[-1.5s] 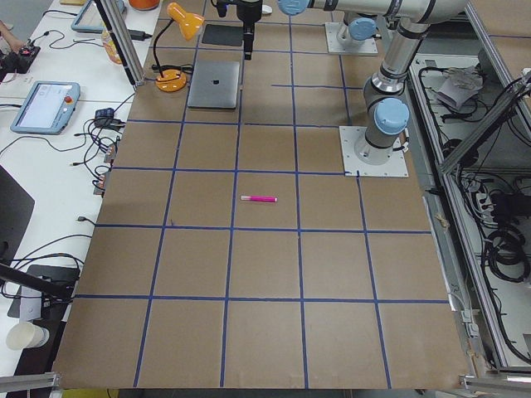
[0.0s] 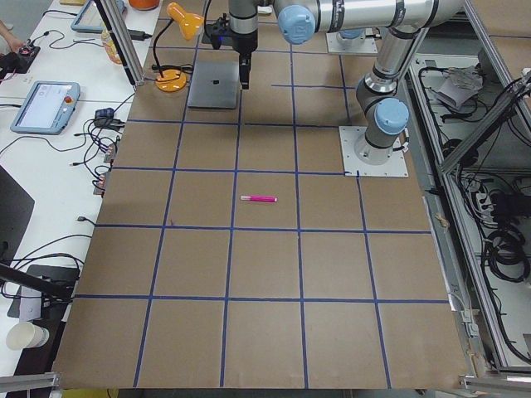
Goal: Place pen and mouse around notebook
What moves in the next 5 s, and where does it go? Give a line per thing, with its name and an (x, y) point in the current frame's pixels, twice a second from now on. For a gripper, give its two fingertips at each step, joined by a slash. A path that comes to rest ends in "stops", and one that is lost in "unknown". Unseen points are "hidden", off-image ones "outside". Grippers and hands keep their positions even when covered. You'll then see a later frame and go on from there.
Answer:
pink pen: (259, 198) (259, 198) (259, 198) (259, 198) (259, 198) (260, 193) (260, 170) (261, 142) (263, 117) (269, 98) (272, 86)
white computer mouse: (261, 9) (261, 9) (261, 9) (261, 9) (261, 9) (261, 9) (261, 7) (261, 4) (257, 3) (245, 6) (234, 11)
right black gripper: (245, 90)/(245, 84) (247, 139)/(247, 133) (250, 188)/(250, 182) (251, 199)/(251, 193) (251, 201)/(251, 195) (253, 197)/(253, 192) (255, 174)/(254, 170) (258, 147)/(256, 143) (262, 122)/(259, 118) (270, 102)/(266, 100) (274, 89)/(269, 88)
left black gripper: outside outside outside outside (261, 12)/(261, 7) (261, 13)/(261, 7) (261, 11)/(261, 6) (261, 9)/(261, 3) (257, 8)/(257, 3) (245, 12)/(245, 6) (234, 17)/(235, 11)

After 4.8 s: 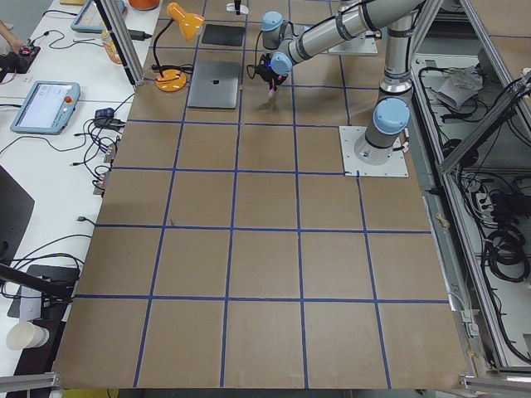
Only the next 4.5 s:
white computer mouse: (237, 8) (229, 15) (222, 22) (216, 28) stops
right black gripper: (275, 90)/(270, 89) (272, 89)/(267, 88) (269, 88)/(264, 88) (266, 86)/(260, 85) (259, 80)/(256, 77) (254, 74)/(252, 69) (251, 66)/(250, 61) stops
left black gripper: (237, 14)/(238, 8) (229, 21)/(230, 15) (222, 27)/(222, 22) (216, 33)/(217, 27) (217, 34)/(217, 28) (217, 35)/(217, 28) outside outside outside outside

